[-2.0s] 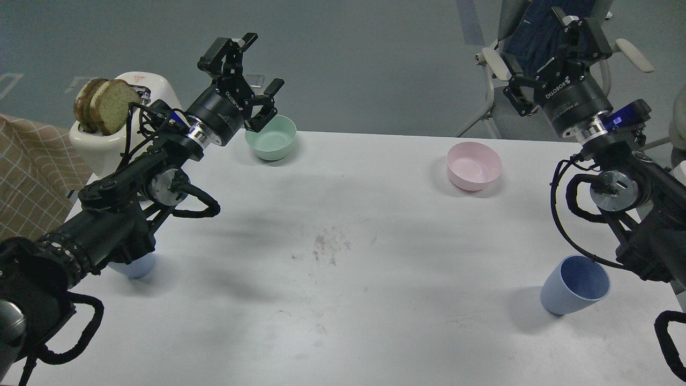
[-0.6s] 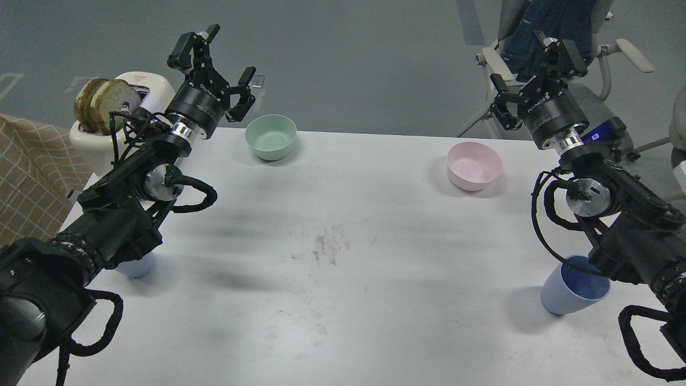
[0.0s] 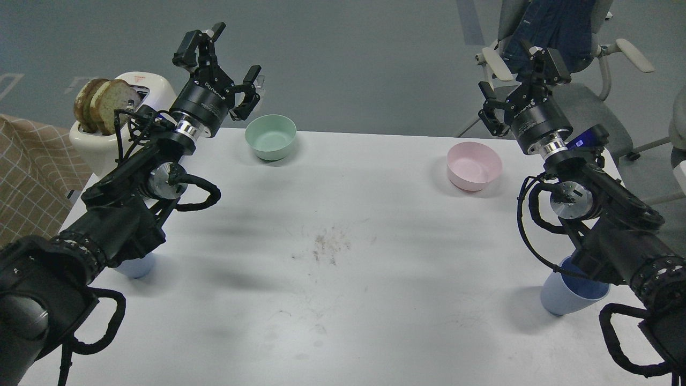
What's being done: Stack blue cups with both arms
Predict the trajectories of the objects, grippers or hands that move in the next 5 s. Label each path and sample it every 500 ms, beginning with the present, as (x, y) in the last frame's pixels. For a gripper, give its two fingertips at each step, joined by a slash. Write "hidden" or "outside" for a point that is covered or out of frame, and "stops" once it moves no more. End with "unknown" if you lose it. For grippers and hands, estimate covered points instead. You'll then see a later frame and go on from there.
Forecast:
blue cup: (124, 249) (124, 249) (124, 249) (124, 249) (124, 249) (124, 249) (124, 249) (124, 249) (124, 249) (147, 182) (329, 201)
robot's left gripper: (222, 27)/(256, 66) (226, 28)/(259, 67) (230, 31)/(263, 69) (235, 30)/(268, 68) outside/(243, 18) (150, 150)/(117, 137) (127, 222)/(92, 201) (122, 229)/(103, 220) (112, 230)/(112, 230) (132, 163)/(132, 163) (328, 167)/(328, 167)
robot's right gripper: (522, 41)/(484, 79) (522, 36)/(484, 74) (521, 36)/(483, 74) (521, 31)/(482, 71) (523, 27)/(485, 67) (517, 31)/(482, 72) (519, 38)/(485, 78) (520, 44)/(486, 83) (522, 48)/(488, 87) (544, 1)/(506, 46) outside

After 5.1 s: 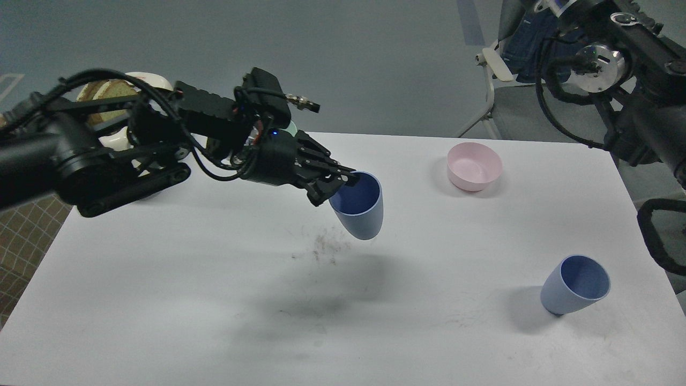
blue cup: (358, 205) (367, 233) (352, 244) stops
blue cup: (575, 284) (575, 284) (575, 284) (575, 284) (575, 284) (575, 284) (575, 284) (573, 284) (568, 270) (554, 211) (449, 206)
robot's left gripper: (350, 178)/(350, 178) (361, 218)/(361, 218) (357, 239)/(345, 202) (397, 115)/(367, 99) outside outside/(329, 13) outside/(334, 17) outside/(332, 20) stops
robot's right gripper: outside outside outside outside (579, 58)/(599, 81) (637, 236)/(677, 233) (605, 262)/(641, 258) (584, 280)/(590, 280) (583, 275)/(583, 275) (562, 178)/(562, 178) (434, 172)/(434, 172)

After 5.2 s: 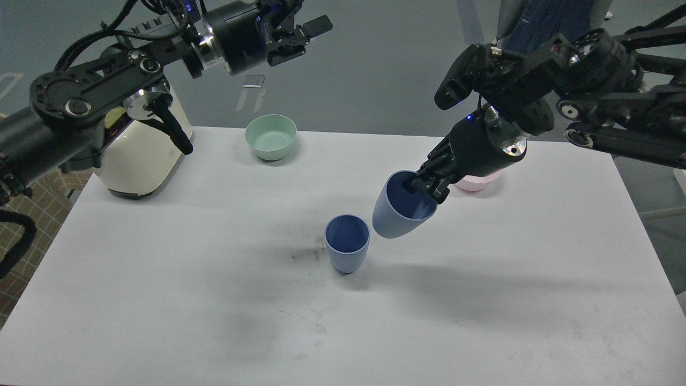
blue cup: (404, 204) (367, 207) (360, 205) (357, 215) (357, 223) (351, 228) stops
robot's left gripper: outside/(329, 21) outside/(328, 19) outside/(330, 18) outside/(327, 17) outside/(327, 16) outside/(321, 15) outside/(274, 23) (254, 17)/(273, 60) (275, 37)/(293, 79) (272, 24)/(295, 67) (277, 13)/(300, 57)
robot's right gripper: (410, 188)/(410, 188) (372, 191)/(372, 191) (368, 191)/(368, 191) (364, 200)/(364, 200) (355, 209)/(367, 192) (369, 156)/(400, 128) outside/(481, 17) outside/(524, 18) outside/(514, 39) (549, 2)/(506, 44) outside/(502, 39)

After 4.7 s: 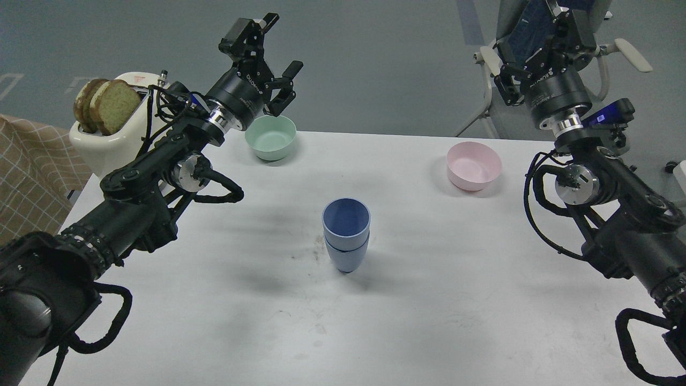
robot's left gripper: (275, 18)/(298, 61) (276, 21)/(300, 64) (281, 27)/(304, 70) (283, 32)/(306, 74) (286, 32)/(309, 75) (287, 34)/(310, 76) (287, 35)/(310, 77) (286, 38)/(309, 79) stops
robot's right gripper: outside/(504, 40) (536, 15)/(493, 55) (536, 26)/(492, 63) (536, 22)/(492, 60) (532, 20)/(487, 58) (523, 16)/(479, 55) (522, 10)/(478, 50) stops

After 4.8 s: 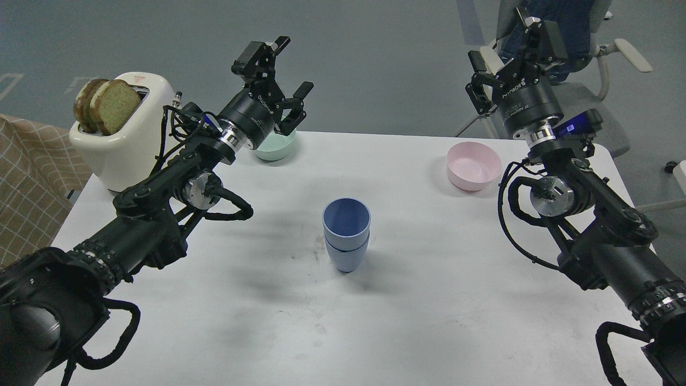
robot's right gripper: (519, 8)/(475, 48) (519, 7)/(475, 47) (520, 3)/(476, 44) (520, 1)/(476, 42) (521, 1)/(476, 42) outside/(476, 41) outside/(476, 36) outside/(474, 35) outside/(472, 29) outside/(469, 29) outside/(465, 27)

